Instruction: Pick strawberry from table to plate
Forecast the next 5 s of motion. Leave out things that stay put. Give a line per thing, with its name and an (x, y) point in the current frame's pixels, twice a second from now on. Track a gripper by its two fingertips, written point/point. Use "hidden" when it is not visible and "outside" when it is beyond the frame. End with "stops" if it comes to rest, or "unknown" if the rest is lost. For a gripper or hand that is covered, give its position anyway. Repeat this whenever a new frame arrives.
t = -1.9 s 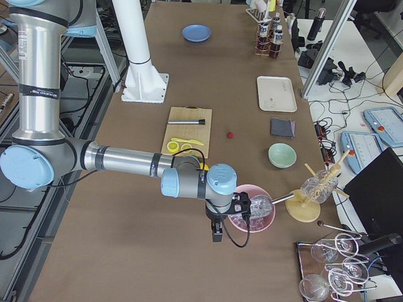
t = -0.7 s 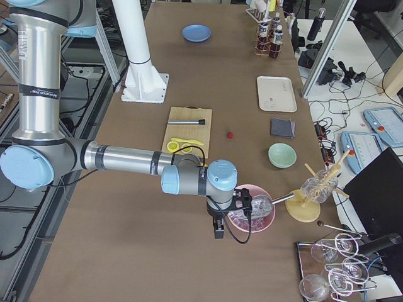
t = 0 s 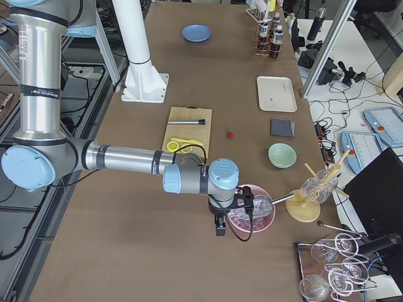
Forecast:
blue plate: (196, 33) (196, 33) (196, 33) (196, 33) (196, 33) (196, 33) (196, 34) (195, 35) (194, 35) (203, 38) (213, 53)
left gripper: outside outside outside outside (206, 16)/(210, 13) (201, 22)/(205, 19) (200, 24)/(203, 22) (200, 27)/(201, 24) (199, 29)/(200, 27) (206, 33)/(207, 31) (215, 46)/(216, 44)
right gripper: (220, 235)/(221, 223) (224, 231)/(223, 219) (230, 216)/(229, 205) (234, 201)/(233, 191) (224, 203)/(223, 193) (222, 205)/(222, 194) (222, 205)/(222, 194) (222, 205)/(222, 194) (222, 205)/(222, 194) (220, 207)/(220, 196) (219, 209)/(219, 199)

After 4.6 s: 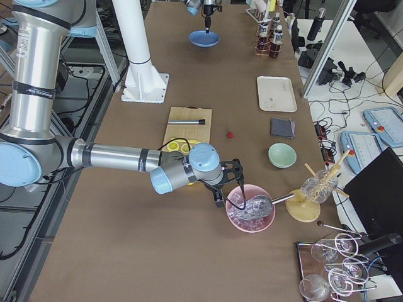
blue plate: (204, 38) (214, 54) (223, 70) (227, 82) (225, 89) stops
left gripper: (207, 33)/(208, 31) (216, 48)/(217, 46) (225, 62)/(226, 60) (228, 72)/(229, 70) (227, 78)/(228, 76) outside outside outside outside outside outside
right gripper: (220, 207)/(220, 196) (219, 210)/(218, 199) (218, 213)/(217, 202) (217, 214)/(217, 203) (217, 214)/(217, 203) (223, 200)/(223, 190) (230, 183)/(230, 174) (237, 167)/(237, 158) (235, 153)/(236, 145) (232, 141)/(233, 134) (230, 139)/(232, 134)

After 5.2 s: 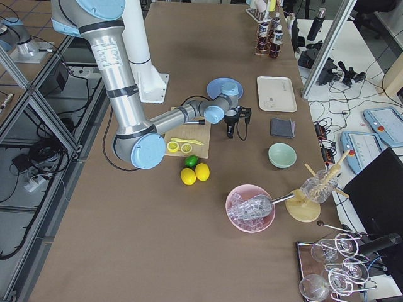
red strawberry: hidden hidden (234, 100) (231, 96) (226, 89) (225, 90) (224, 91) hidden hidden (229, 83) (229, 83)
right gripper: (230, 138)/(231, 134) (231, 123)/(233, 120) (233, 109)/(235, 106) (231, 98)/(233, 95) (226, 91)/(228, 88) (224, 92)/(226, 89) (225, 93)/(228, 89) (234, 95)/(238, 89) (240, 124)/(244, 117) (246, 152)/(250, 144) (239, 185)/(243, 176)

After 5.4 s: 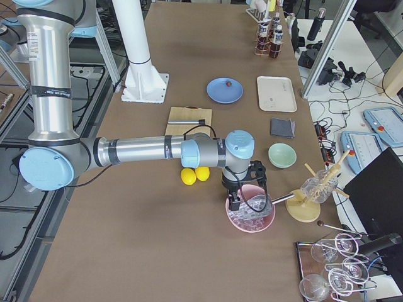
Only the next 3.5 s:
right gripper: (234, 210)/(237, 199) (225, 223)/(228, 212) (221, 227)/(224, 216) stops

